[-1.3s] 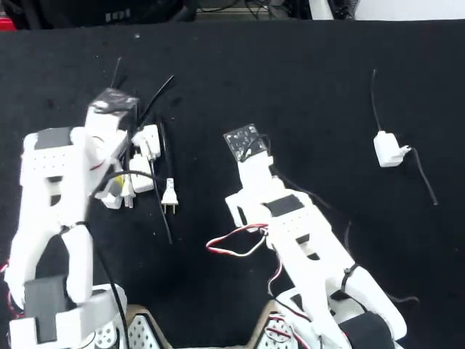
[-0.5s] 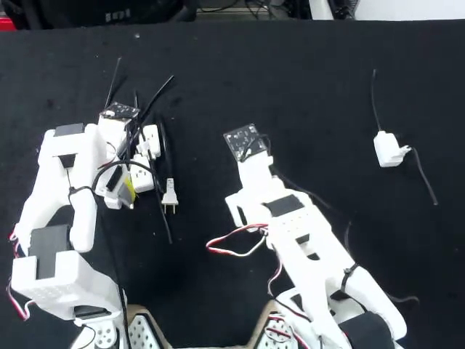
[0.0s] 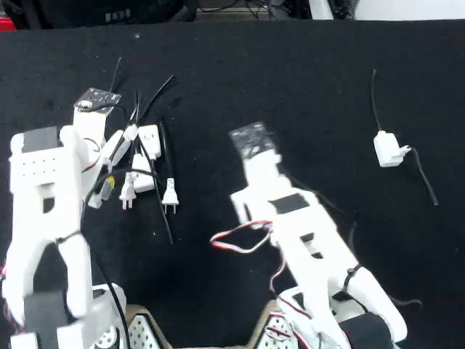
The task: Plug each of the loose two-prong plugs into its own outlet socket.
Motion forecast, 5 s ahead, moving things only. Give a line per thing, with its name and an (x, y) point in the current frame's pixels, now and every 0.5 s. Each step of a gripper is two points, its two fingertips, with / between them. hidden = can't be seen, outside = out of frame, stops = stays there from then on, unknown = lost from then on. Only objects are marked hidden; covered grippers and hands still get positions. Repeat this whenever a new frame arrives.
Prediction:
white outlet socket with black cord: (99, 190) (130, 208) (162, 225) (189, 240) (203, 242) (206, 242) (198, 241) (197, 241) (227, 220) (236, 216) (231, 222)
white two-prong plug with black cord: (169, 196) (169, 196) (169, 196) (169, 196) hidden hidden hidden hidden (155, 195) (155, 195) hidden
white two-prong plug with black cord: (128, 190) hidden hidden hidden hidden (113, 189) hidden (112, 189) stops
white outlet socket with black cord: (142, 173) (142, 173) (141, 173) (141, 173) (141, 173) (141, 173) hidden (133, 173) stops
left gripper: (89, 188)/(111, 189) (119, 206)/(135, 207) (149, 224)/(159, 224) (173, 233)/(181, 233) (176, 208)/(193, 209) (194, 202)/(214, 208) (175, 193)/(194, 198) (167, 227)/(185, 233) (207, 222)/(223, 228) (219, 214)/(235, 220) (218, 201)/(236, 207)
right gripper: (257, 200)/(270, 194) (271, 197)/(285, 192) (286, 193)/(300, 191) (297, 190)/(312, 189) (297, 190)/(312, 189) (297, 190)/(312, 189) (297, 190)/(312, 189) (314, 186)/(329, 186) (325, 185)/(340, 186) stops

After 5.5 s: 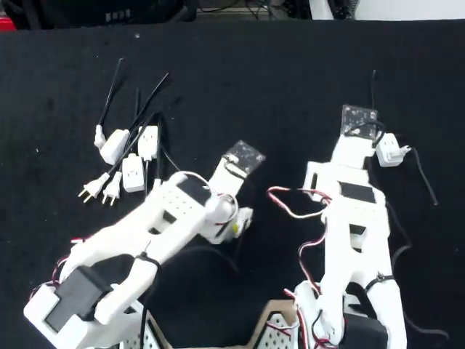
white outlet socket with black cord: (234, 220) (242, 209) (244, 205) stops
white two-prong plug with black cord: (155, 195) hidden hidden (155, 195) (153, 196) (145, 198) (155, 204) (166, 227) (168, 241) (168, 243) (167, 245)
left gripper: (220, 222)/(237, 230) (215, 207)/(233, 214) (196, 192)/(215, 197) (167, 177)/(188, 179) (151, 173)/(172, 172) (140, 174)/(160, 175) (154, 180)/(173, 182) (177, 201)/(195, 205) (125, 189)/(143, 193) (70, 179)/(87, 180) (42, 189)/(57, 186)
right gripper: (334, 185)/(349, 187) (335, 185)/(349, 187) (335, 185)/(349, 187) (334, 185)/(348, 187) (333, 185)/(348, 187) (333, 185)/(348, 187) (333, 185)/(348, 187) (330, 184)/(345, 186) (274, 197)/(287, 189) (220, 218)/(230, 202) (191, 239)/(198, 220)

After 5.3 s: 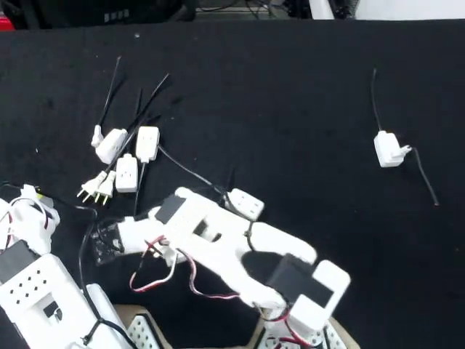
white two-prong plug with black cord: (167, 246) (187, 238) hidden hidden hidden hidden hidden hidden hidden hidden (216, 245)
left gripper: (25, 194)/(39, 189) (31, 193)/(46, 189) (78, 187)/(98, 188) (143, 191)/(170, 198) (155, 193)/(183, 207) (158, 192)/(184, 209) (158, 189)/(185, 202) (158, 187)/(186, 198) (153, 181)/(182, 182) (138, 186)/(169, 184) (113, 192)/(144, 185)
right gripper: (173, 252)/(178, 230) (191, 239)/(198, 228) (225, 225)/(232, 215) (214, 229)/(222, 219) (209, 232)/(217, 222) (206, 231)/(214, 222) (204, 226)/(211, 217) (203, 222)/(209, 212) (183, 208)/(188, 201) (202, 229)/(208, 220) (218, 246)/(225, 237)

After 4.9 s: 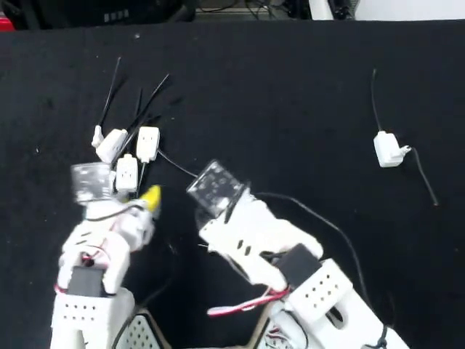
white two-prong plug with black cord: (217, 245) (216, 245) (206, 222) (191, 229) (186, 233) (181, 258) (182, 268) (182, 266) (191, 234) (193, 231) (195, 228)
left gripper: (126, 190)/(159, 185) (58, 201)/(82, 181) (58, 201)/(82, 181) (58, 201)/(82, 181) (58, 201)/(82, 181) (57, 201)/(81, 181) (57, 201)/(81, 181) (43, 207)/(67, 185) stops
right gripper: (218, 246)/(225, 236) (219, 249)/(225, 239) (210, 227)/(216, 217) (195, 234)/(201, 224) (190, 237)/(195, 227) (185, 261)/(190, 251) (188, 271)/(192, 260) (187, 270)/(191, 259) (195, 238)/(201, 228) (196, 236)/(202, 226) (198, 234)/(204, 223)

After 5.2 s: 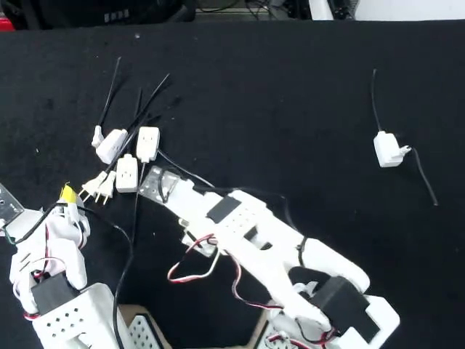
left gripper: (43, 207)/(67, 185) (67, 204)/(92, 190) (104, 198)/(131, 198) (133, 193)/(161, 203) (135, 192)/(163, 196) (136, 192)/(165, 194) (134, 187)/(164, 189) (130, 177)/(161, 176) (157, 157)/(182, 158) (173, 156)/(194, 157) (166, 174)/(186, 175)
right gripper: (198, 233)/(205, 222) (198, 234)/(205, 224) (194, 233)/(201, 224) (190, 232)/(197, 223) (186, 229)/(194, 219) (178, 226)/(184, 217) (184, 223)/(191, 214) (215, 219)/(224, 211) (233, 213)/(243, 205) (245, 207)/(255, 200) (255, 202)/(266, 196)

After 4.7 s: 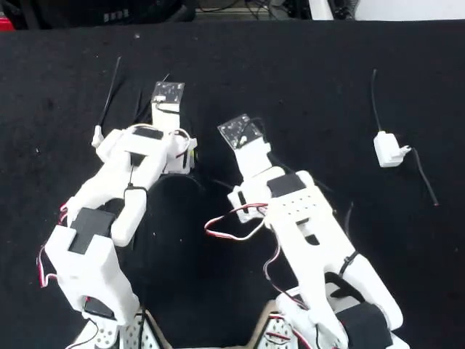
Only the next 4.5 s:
white outlet socket with black cord: (248, 204) (251, 203) (254, 203) (254, 202) (254, 202) (254, 203) (254, 203) (251, 202) (243, 197) (241, 195)
white two-prong plug with black cord: hidden hidden hidden (280, 190) (279, 189) (273, 193) (272, 192) (266, 193) (251, 181) hidden
left gripper: (174, 161)/(194, 161) (161, 183)/(181, 184) (150, 201)/(171, 203) (149, 201)/(170, 203) (148, 201)/(169, 203) (148, 201)/(169, 203) (148, 201)/(169, 203) (148, 201)/(169, 203) (148, 201)/(169, 203) (134, 198)/(156, 198)
right gripper: (248, 204)/(259, 198) (259, 200)/(270, 194) (269, 196)/(280, 191) (274, 192)/(286, 189) (274, 189)/(285, 187) (267, 190)/(279, 188) (267, 190)/(278, 187) (260, 191)/(272, 188) (245, 182)/(257, 177) (249, 166)/(258, 158)

